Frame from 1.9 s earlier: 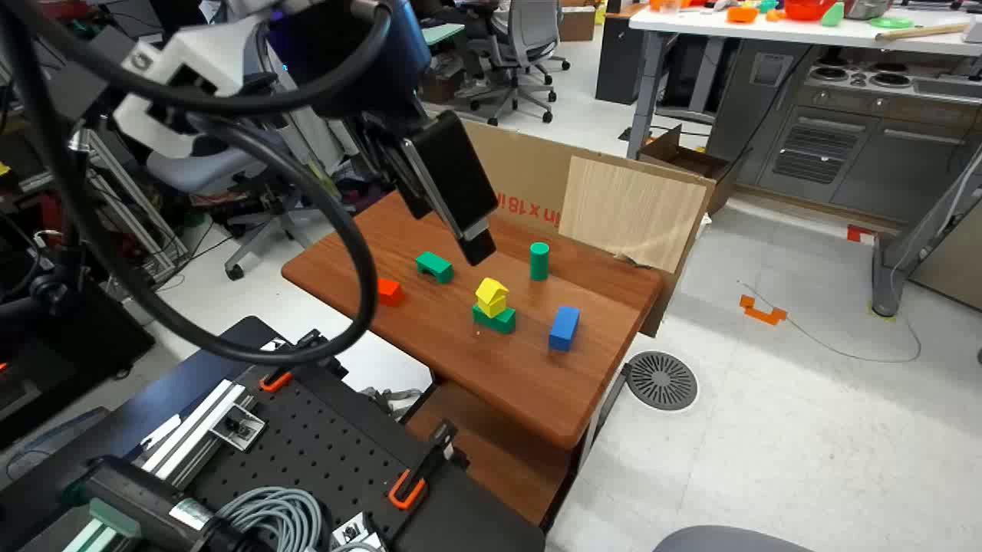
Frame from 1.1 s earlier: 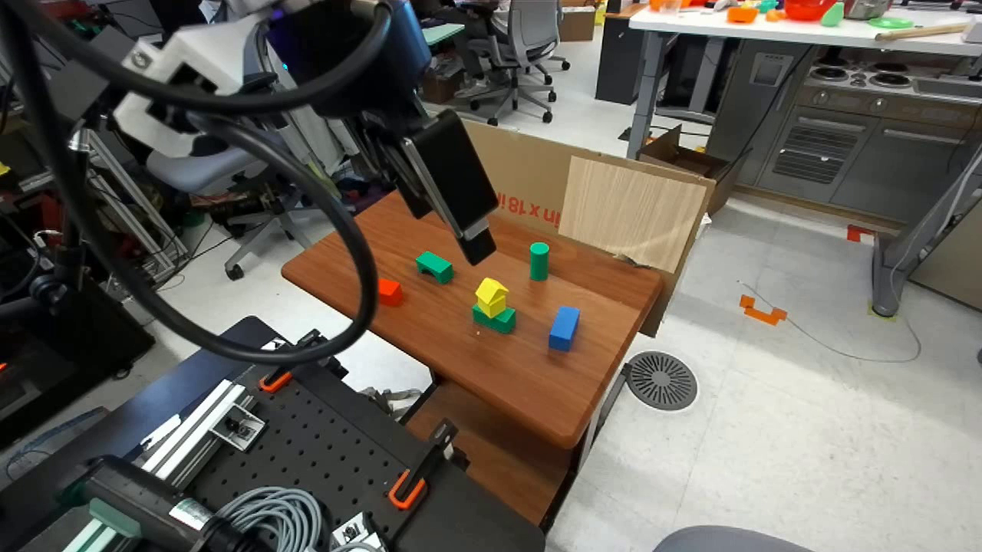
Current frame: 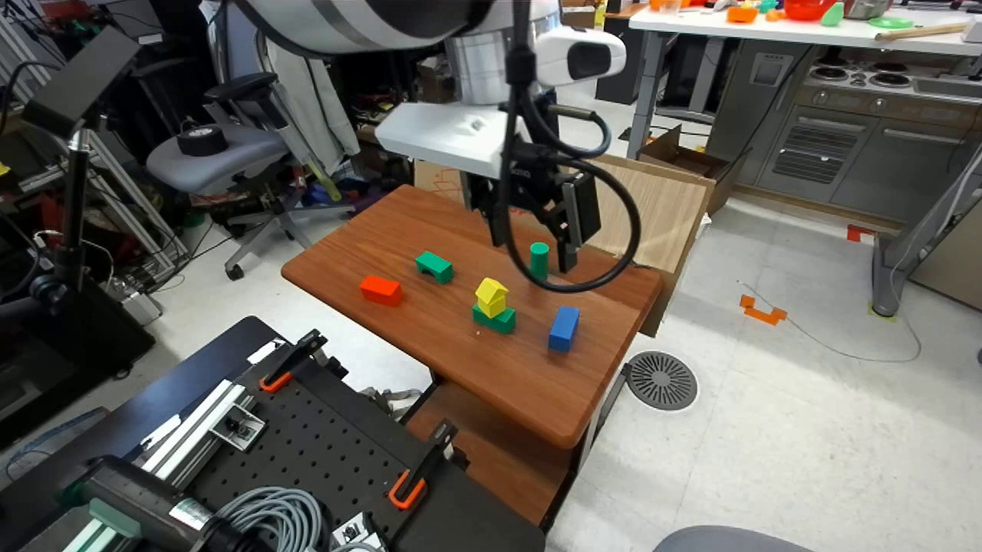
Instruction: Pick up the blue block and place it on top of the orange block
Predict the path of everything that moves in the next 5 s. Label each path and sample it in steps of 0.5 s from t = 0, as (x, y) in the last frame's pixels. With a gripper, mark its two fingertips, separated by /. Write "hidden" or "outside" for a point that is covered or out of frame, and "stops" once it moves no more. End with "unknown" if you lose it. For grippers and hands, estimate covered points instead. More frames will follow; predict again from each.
blue block: (565, 328) (565, 328) (565, 328) (565, 328) (565, 328) (565, 328) (565, 328) (562, 326) (558, 283) (510, 224) (449, 216)
gripper: (566, 268)/(505, 245) (604, 278)/(541, 265) (601, 299)/(541, 284) (595, 313)/(538, 295) (591, 324)/(536, 306) (584, 329)/(530, 311) (585, 333)/(535, 315) (576, 332)/(556, 324) (575, 298)/(555, 291) (532, 212)/(511, 214) (455, 209)/(437, 215)

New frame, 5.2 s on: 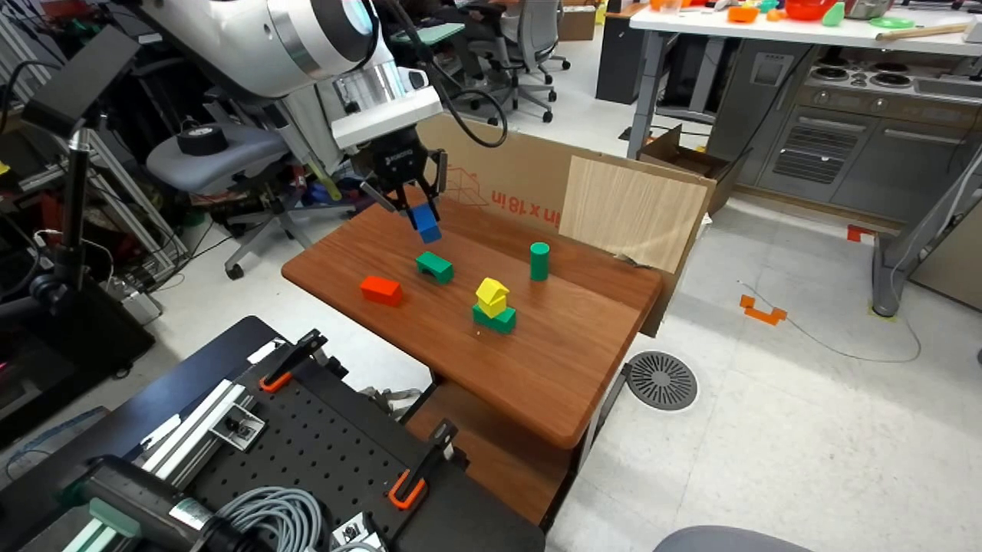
blue block: (425, 224) (421, 237) (403, 256) (372, 278) (372, 266) (376, 265) (379, 269) (376, 275) stops
gripper: (437, 219)/(420, 226) (430, 233)/(413, 242) (406, 254)/(390, 264) (376, 273)/(361, 285) (374, 256)/(362, 270) (378, 257)/(368, 271) (379, 262)/(370, 276) (376, 270)/(367, 283) (380, 270)/(371, 284) (385, 269)/(371, 289) (403, 243)/(364, 275)

